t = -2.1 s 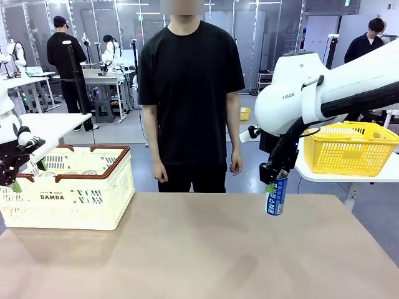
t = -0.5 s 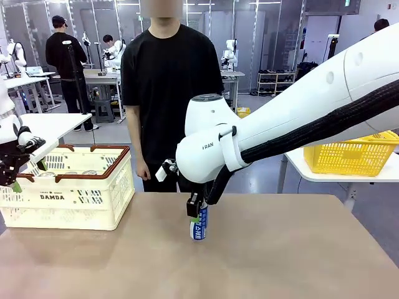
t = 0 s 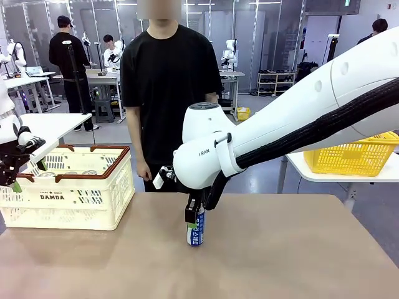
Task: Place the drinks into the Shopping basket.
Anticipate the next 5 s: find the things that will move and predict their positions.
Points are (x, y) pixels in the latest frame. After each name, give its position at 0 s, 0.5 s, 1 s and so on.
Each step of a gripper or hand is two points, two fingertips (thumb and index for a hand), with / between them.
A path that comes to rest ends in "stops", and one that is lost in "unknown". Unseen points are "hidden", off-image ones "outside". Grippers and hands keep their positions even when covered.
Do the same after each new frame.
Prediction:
robot's left gripper: (19, 190)/(44, 171) (19, 190)/(44, 171) (19, 190)/(44, 171) (19, 190)/(44, 171) (19, 190)/(43, 171) (19, 190)/(43, 171) (19, 190)/(43, 171) (19, 190)/(43, 171) (19, 190)/(44, 171) (19, 190)/(44, 171) (42, 184)/(66, 164)
robot's right gripper: (197, 214)/(192, 226) (196, 216)/(192, 228) (198, 211)/(191, 229) (199, 207)/(192, 227) (209, 199)/(202, 218) (247, 189)/(239, 207) (293, 198)/(279, 212) (318, 208)/(296, 216) (329, 208)/(301, 212) stops

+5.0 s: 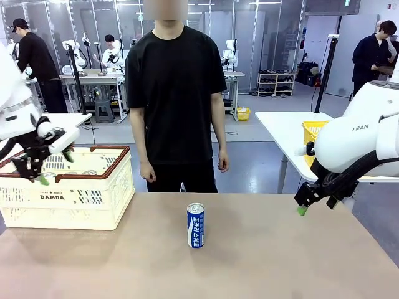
robot's left gripper: (42, 184)/(66, 164) (100, 191)/(126, 170) (128, 198)/(145, 178) (139, 195)/(152, 176) (141, 197)/(154, 177) (179, 199)/(187, 180) (199, 199)/(202, 181) (201, 198)/(203, 180) (201, 198)/(203, 180) (201, 205)/(202, 187) (199, 215)/(200, 198)

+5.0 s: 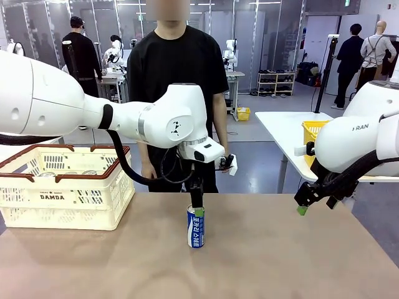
blue Pocari Sweat can: (196, 226) (196, 226) (196, 226) (196, 225) (196, 225) (198, 223) (203, 215) (189, 193) (179, 188) (169, 183) (154, 174)
robot's left gripper: (199, 215)/(200, 198) (198, 222)/(198, 205) (196, 226)/(196, 209) (197, 227)/(196, 212) (199, 227)/(199, 219) (199, 225)/(199, 220) (205, 217)/(205, 206) (188, 192)/(191, 180) (166, 183)/(171, 171) (167, 185)/(171, 173) (155, 178)/(160, 166)

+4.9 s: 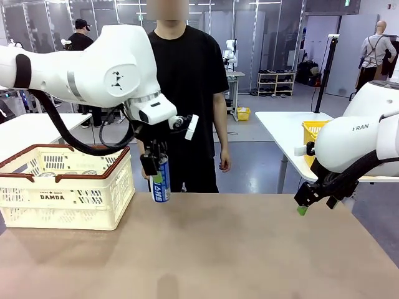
blue Pocari Sweat can: (160, 179) (129, 153) (104, 140) (93, 141) (88, 140) (87, 149) (91, 159) (93, 163) (95, 167) (98, 173) (100, 179)
robot's left gripper: (161, 183)/(166, 171) (128, 154)/(133, 145) (102, 140)/(106, 132) (90, 141)/(94, 134) (86, 142)/(90, 134) (84, 151)/(89, 144) (90, 159)/(94, 152) (91, 163)/(96, 156) (93, 167)/(98, 159) (98, 174)/(102, 166) (100, 180)/(105, 172)

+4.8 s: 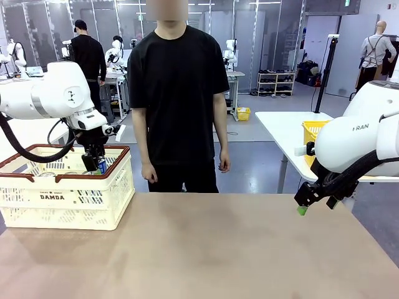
blue Pocari Sweat can: (100, 177) (101, 181) (100, 185) (98, 190) (95, 192) (94, 193) (93, 195) stops
hand on the left: (157, 181)/(153, 182) (156, 181)/(152, 183) (156, 181)/(152, 183) (156, 181)/(152, 183) (156, 181)/(152, 183) (157, 181)/(152, 183) (158, 181)/(154, 183) (162, 181)/(158, 183) (169, 181)/(165, 182) (176, 180)/(171, 182) (181, 180)/(177, 181)
hand on the right: (220, 168)/(223, 172) (220, 168)/(222, 172) (219, 169)/(222, 173) (218, 169)/(221, 173) (218, 169)/(220, 173) (218, 169)/(221, 173) (220, 168)/(222, 173) (224, 168)/(227, 173) (232, 171)/(234, 175) (240, 175)/(242, 179) (247, 179)/(249, 183)
robot's left gripper: (99, 178)/(104, 170) (102, 184)/(106, 176) (100, 186)/(105, 178) (98, 191)/(104, 183) (94, 193)/(101, 185) (92, 195)/(100, 187) (90, 198)/(98, 190) (86, 198)/(99, 185) (85, 190)/(97, 176) (82, 179)/(95, 165) (78, 174)/(91, 159)

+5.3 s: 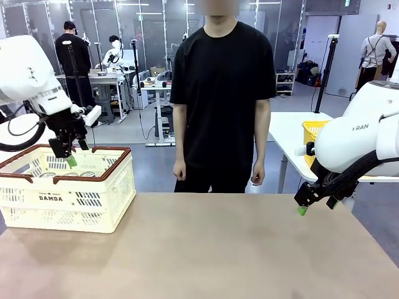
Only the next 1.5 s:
hand on the left: (185, 179)/(180, 179) (179, 176)/(175, 176) (179, 172)/(173, 171) (171, 173)/(166, 174)
hand on the right: (252, 181)/(254, 185) (250, 184)/(256, 185) (243, 185)/(247, 184) (238, 183)/(239, 186)
robot's left gripper: (75, 166)/(88, 151) (56, 167)/(72, 152) (50, 173)/(68, 157) (51, 173)/(68, 157)

